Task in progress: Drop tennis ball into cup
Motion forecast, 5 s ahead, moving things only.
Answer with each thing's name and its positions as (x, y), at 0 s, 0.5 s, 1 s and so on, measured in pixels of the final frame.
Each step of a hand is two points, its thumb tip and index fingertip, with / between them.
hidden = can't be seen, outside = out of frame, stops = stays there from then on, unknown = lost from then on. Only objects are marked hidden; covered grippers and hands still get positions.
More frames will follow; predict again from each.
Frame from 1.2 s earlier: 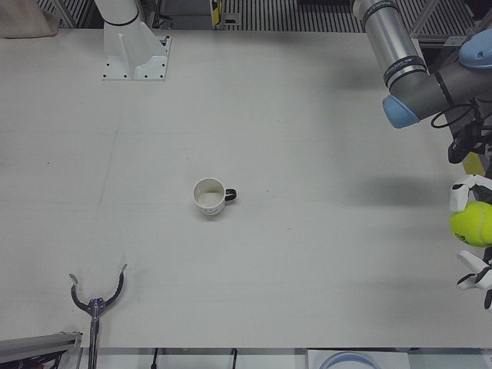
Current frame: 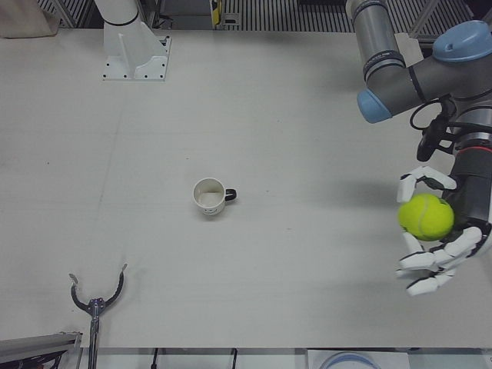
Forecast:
yellow tennis ball: (426, 217) (353, 205) (280, 193) (238, 186) (225, 182) (213, 178) (210, 178) (211, 179) (211, 185) (211, 193) (211, 199)
white robot hand: (403, 200)/(401, 264) (335, 189)/(322, 243) (268, 178)/(243, 222) (229, 171)/(198, 209) (217, 168)/(187, 202) (206, 165)/(177, 195) (204, 166)/(175, 203) (205, 166)/(178, 215) (209, 158)/(177, 217) (212, 146)/(176, 215) (223, 139)/(184, 219)

